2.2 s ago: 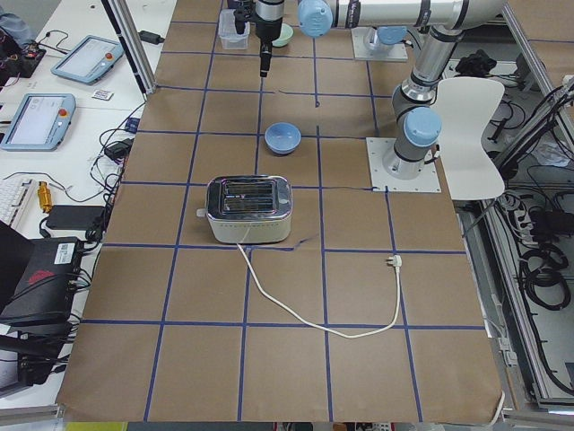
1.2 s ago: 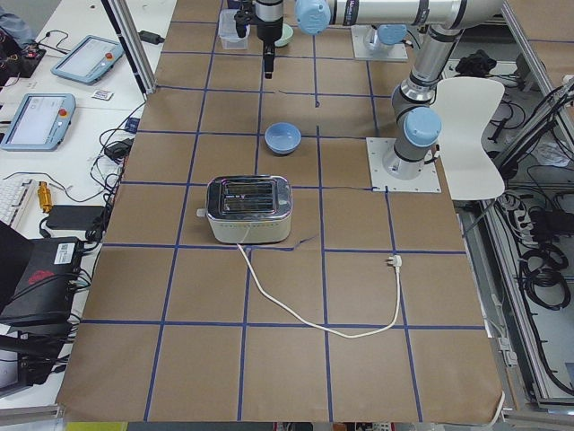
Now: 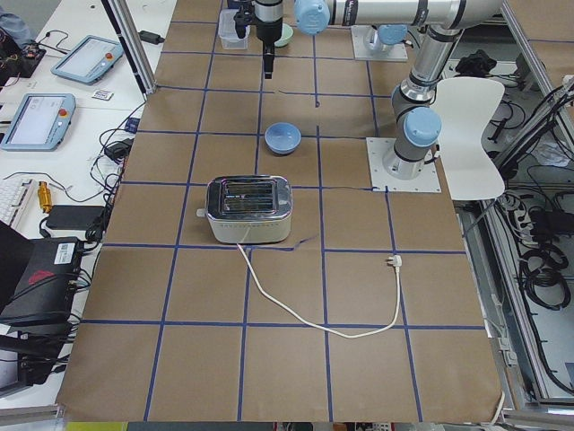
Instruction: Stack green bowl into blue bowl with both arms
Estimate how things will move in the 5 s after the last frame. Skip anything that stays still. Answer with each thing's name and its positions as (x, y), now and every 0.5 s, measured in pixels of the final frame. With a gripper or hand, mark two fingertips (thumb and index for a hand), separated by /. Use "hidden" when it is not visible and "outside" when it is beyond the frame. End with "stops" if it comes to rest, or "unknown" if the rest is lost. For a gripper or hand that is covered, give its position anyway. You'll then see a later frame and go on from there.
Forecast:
blue bowl: (283, 138) (283, 138) (283, 138) (283, 138) (283, 138) (283, 138) (277, 118) (271, 94) (267, 83) stops
left gripper: (268, 79)/(268, 72) (269, 91)/(269, 84) (270, 104)/(269, 96) (272, 119)/(271, 111) (275, 134)/(275, 127) (278, 150)/(278, 142) (275, 133)/(275, 127) (271, 108)/(271, 103) (269, 96)/(269, 92) (270, 98)/(270, 94) (266, 93)/(266, 88)
hand on the left: outside outside outside outside outside outside outside (496, 177)/(501, 181) (496, 181)/(499, 187) (497, 190)/(494, 201) (505, 177)/(499, 190)

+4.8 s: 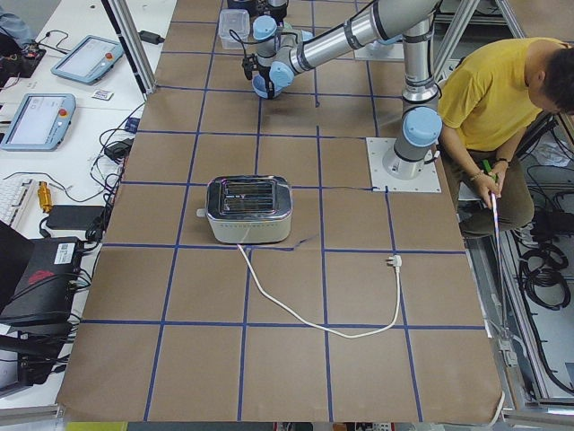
green bowl: (278, 35) hidden hidden hidden hidden (269, 58) (269, 61) (269, 66) (268, 71) (268, 73) (268, 76)
left gripper: (270, 99)/(270, 95) (262, 86)/(262, 81) (258, 75)/(259, 69) (265, 70)/(265, 64) (265, 72)/(265, 65) (265, 73)/(265, 67) stops
right gripper: (278, 31)/(278, 27) (277, 26)/(277, 23) (274, 24)/(274, 20) (268, 28)/(268, 24) (263, 43)/(262, 40) (259, 58)/(257, 55) (256, 68)/(254, 65) (256, 73)/(254, 70) (255, 77)/(253, 75) (255, 80)/(253, 78) (251, 78)/(249, 75)
hand on the left: (498, 194)/(491, 207) (512, 159)/(507, 172) (526, 125)/(523, 136) (537, 102)/(538, 110) (528, 133)/(526, 141) (519, 164)/(513, 173) (511, 180)/(503, 189) (504, 180)/(496, 189) (498, 180)/(489, 189) (479, 196)/(472, 204) (474, 205)/(468, 214)
hand on the right: (491, 174)/(497, 191) (499, 165)/(504, 180) (506, 161)/(510, 173) (507, 165)/(514, 176) (513, 155)/(518, 164) (518, 145)/(523, 151) (517, 147)/(520, 152) (509, 161)/(510, 167) (502, 175)/(500, 181) (483, 195)/(480, 202) (476, 201)/(474, 210)

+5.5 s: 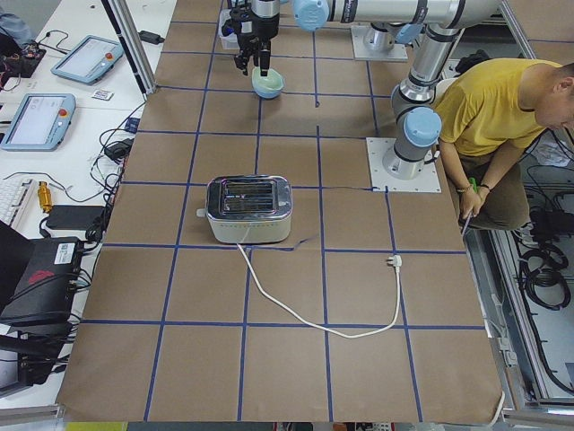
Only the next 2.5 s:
right gripper: (246, 75)/(244, 71) (251, 60)/(250, 55) (256, 44)/(255, 39) (261, 30)/(260, 25) outside outside
hand on the right: (475, 203)/(474, 213) (474, 199)/(474, 211) (472, 195)/(474, 209) stops

